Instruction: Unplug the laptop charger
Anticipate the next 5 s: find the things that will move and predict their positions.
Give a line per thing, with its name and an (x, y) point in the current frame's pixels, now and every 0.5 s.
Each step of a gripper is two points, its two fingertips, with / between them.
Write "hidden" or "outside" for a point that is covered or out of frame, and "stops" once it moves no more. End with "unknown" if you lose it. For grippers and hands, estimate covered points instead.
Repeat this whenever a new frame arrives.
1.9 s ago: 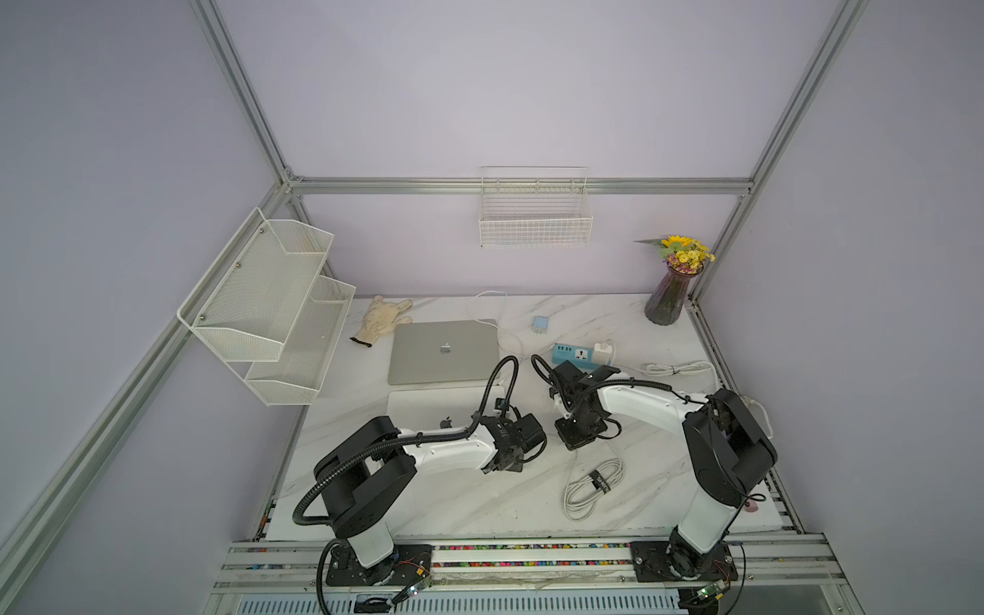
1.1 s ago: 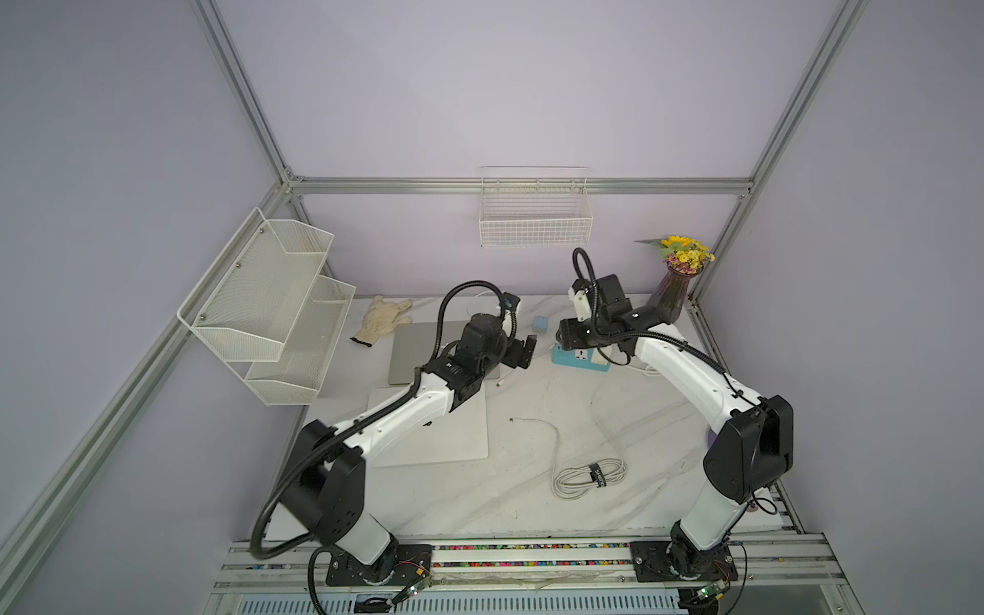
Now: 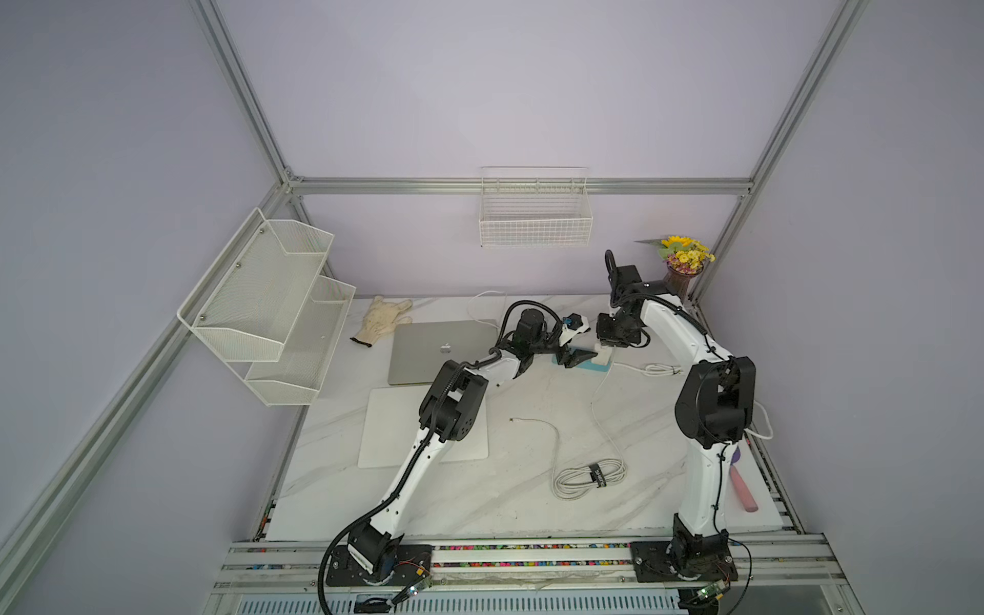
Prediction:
robot's left gripper: (590, 329)/(597, 352) (599, 328)/(604, 351) (606, 338)/(610, 357) (603, 336)/(609, 354) (599, 343)/(607, 360) (599, 340)/(608, 360) (599, 351)/(605, 365) (597, 356)/(601, 365) stops

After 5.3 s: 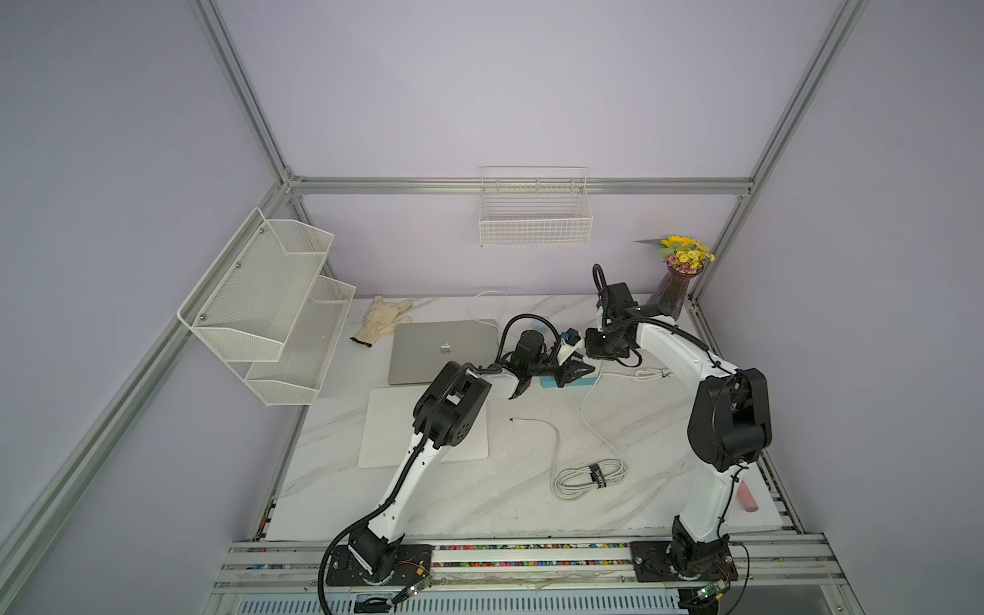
robot's left gripper: (592, 362)/(595, 369) (593, 363)/(596, 370) (593, 369)/(596, 377) (592, 374)/(595, 382) (593, 377)/(595, 385) stops
robot's right gripper: (589, 354)/(594, 355) (589, 355)/(594, 355) (590, 361)/(594, 361) (590, 365)/(595, 366) (592, 368)/(597, 369) (595, 369)/(600, 370) stops

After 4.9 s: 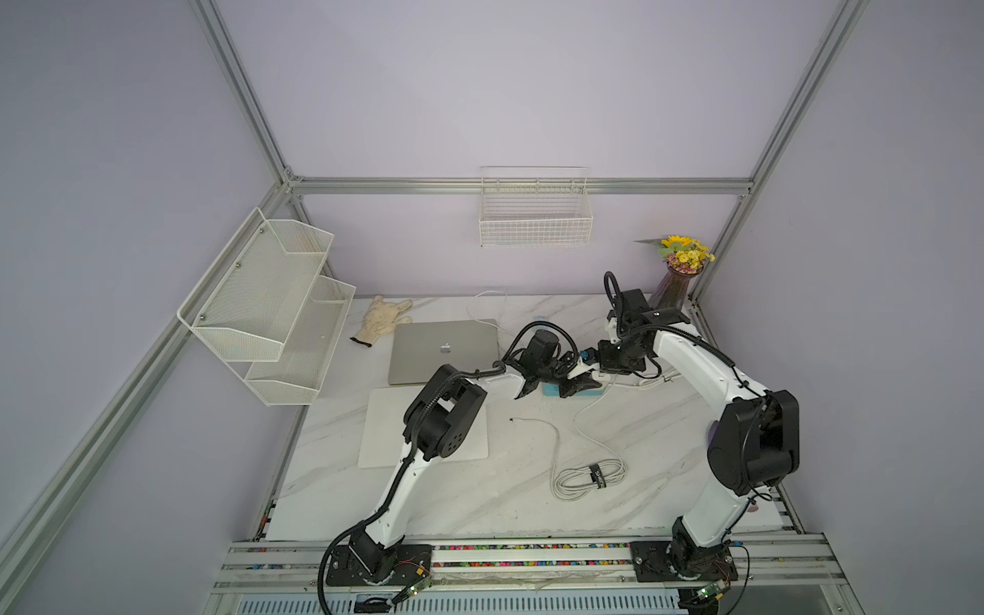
white charger brick: (597, 377) (597, 380) (597, 380) (600, 382) (611, 393) (613, 395) (611, 394) (608, 393) stops
blue power strip: (570, 386) (570, 389) (570, 389) (573, 393) (582, 402) (584, 404) (583, 403) (581, 402) stops
robot's left gripper: (600, 378)/(601, 387) (599, 381)/(600, 390) (599, 381)/(600, 390) (598, 382)/(599, 391) (613, 396)/(613, 405) (613, 396)/(613, 405) (611, 396)/(612, 405) (609, 395)/(610, 404) stops
robot's right gripper: (600, 370)/(604, 370) (599, 371)/(604, 371) (600, 371)/(604, 371) (598, 353)/(599, 353) (605, 353)/(607, 354) (617, 372)/(627, 375) (615, 387)/(625, 390) (611, 386)/(620, 389) (605, 384)/(613, 387) stops

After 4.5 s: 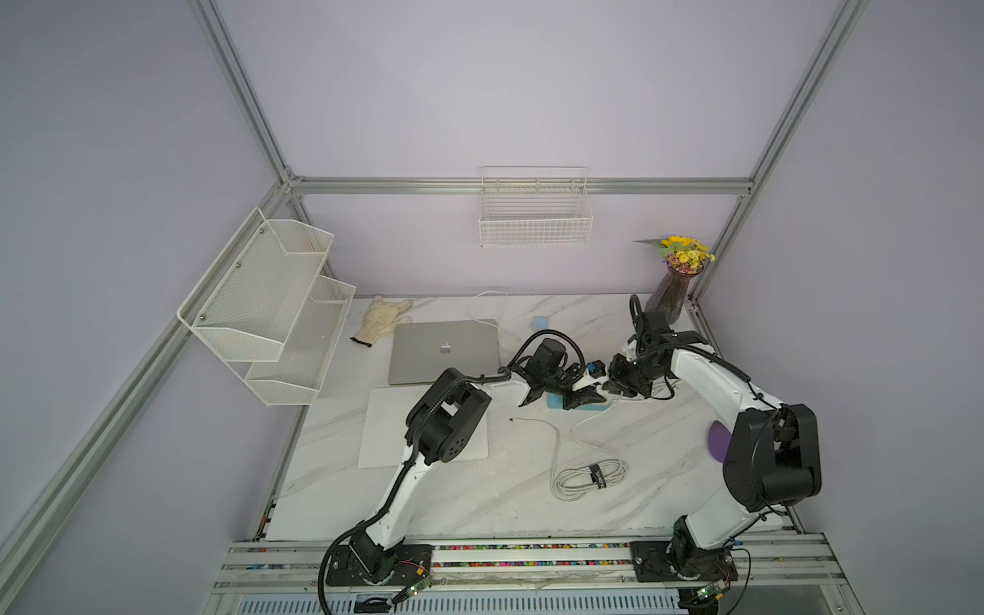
white charger brick: (604, 391) (602, 389) (600, 387) (608, 394) (607, 390) (595, 372) (597, 378) (600, 382) (596, 348) (573, 327) (576, 355)
robot's left gripper: (605, 391)/(605, 400) (604, 390)/(604, 399) (602, 389)/(602, 398) (608, 395)/(609, 404) (608, 391)/(609, 400) (593, 368)/(596, 375) (599, 376)/(602, 384) (600, 379)/(602, 387) (596, 363)/(599, 371) (573, 324)/(578, 325) (577, 354)/(582, 353)
robot's right gripper: (603, 387)/(608, 390) (603, 386)/(608, 388) (603, 381)/(609, 383) (633, 368)/(638, 370) (653, 439)/(659, 442) (644, 401)/(660, 410) (618, 374)/(631, 384) (605, 375)/(616, 386) (606, 381)/(618, 391) (631, 333)/(646, 342) (636, 328)/(651, 335)

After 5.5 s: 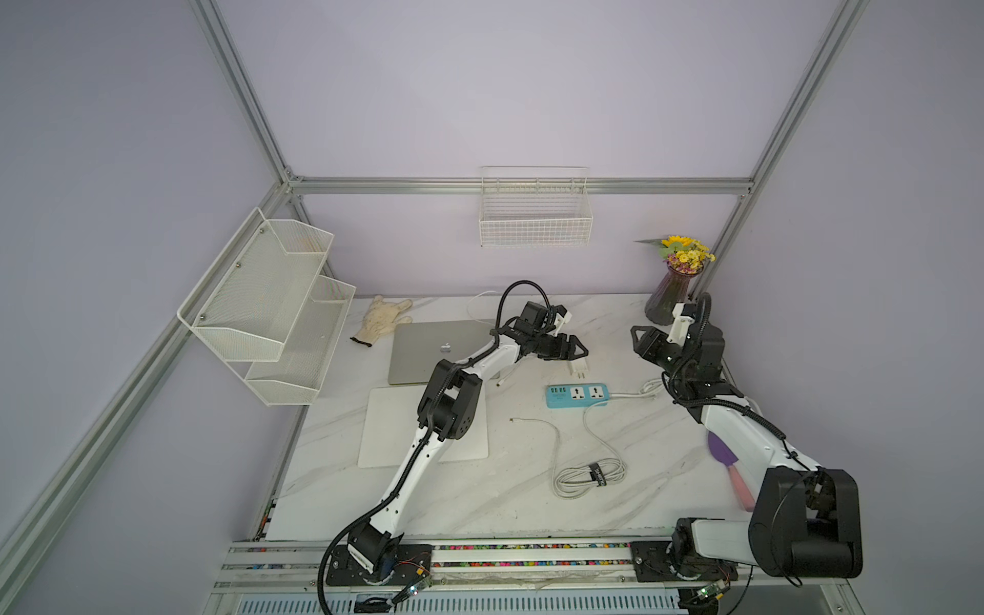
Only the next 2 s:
robot's left gripper: (570, 352)/(587, 352) (469, 292)/(505, 302) (369, 393)/(409, 390) (378, 397)/(417, 396) (369, 373)/(407, 371)
robot's right gripper: (633, 329)/(647, 336) (634, 324)/(660, 334) (631, 370)/(662, 376) (617, 385)/(652, 386) (628, 369)/(662, 374)

